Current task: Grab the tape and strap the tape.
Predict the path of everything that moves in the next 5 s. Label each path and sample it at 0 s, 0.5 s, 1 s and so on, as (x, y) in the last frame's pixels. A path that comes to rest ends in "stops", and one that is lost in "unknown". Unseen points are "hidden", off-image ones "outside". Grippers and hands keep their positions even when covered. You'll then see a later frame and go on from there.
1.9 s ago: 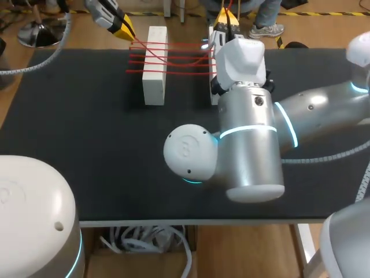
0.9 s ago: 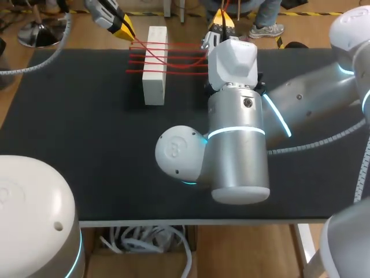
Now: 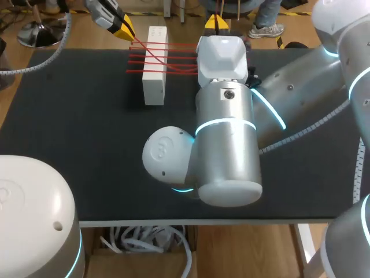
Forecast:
red flexible strap: (186, 53) (184, 53) (183, 50) (183, 47) (182, 46) (182, 46) (182, 42) (183, 39) (182, 36) (182, 33) (180, 32)
robot's right gripper: (216, 21) (212, 23) (209, 19) (206, 18) (206, 16) (205, 16) (205, 18) (207, 15) (206, 10) (201, 11) outside

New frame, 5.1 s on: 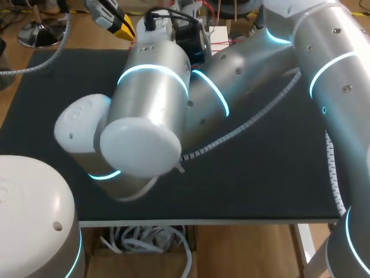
robot's right gripper: outside (185, 5) (182, 7) (180, 5) outside outside outside outside outside (171, 7) (168, 15)

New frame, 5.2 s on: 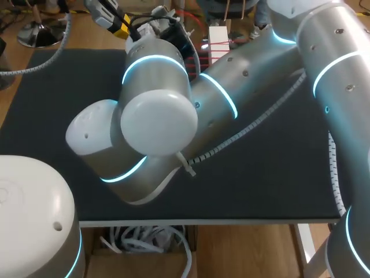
robot's right gripper: (166, 14) (163, 15) (160, 16) (158, 17) stops

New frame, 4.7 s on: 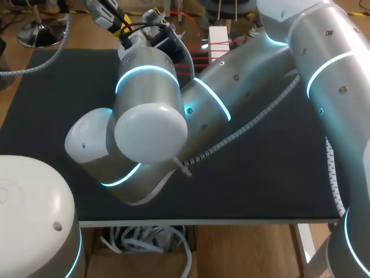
robot's right gripper: (157, 16) (156, 16) (153, 19) (153, 22) (149, 22) (148, 23) (149, 24) (147, 27) (149, 24) (159, 18) outside

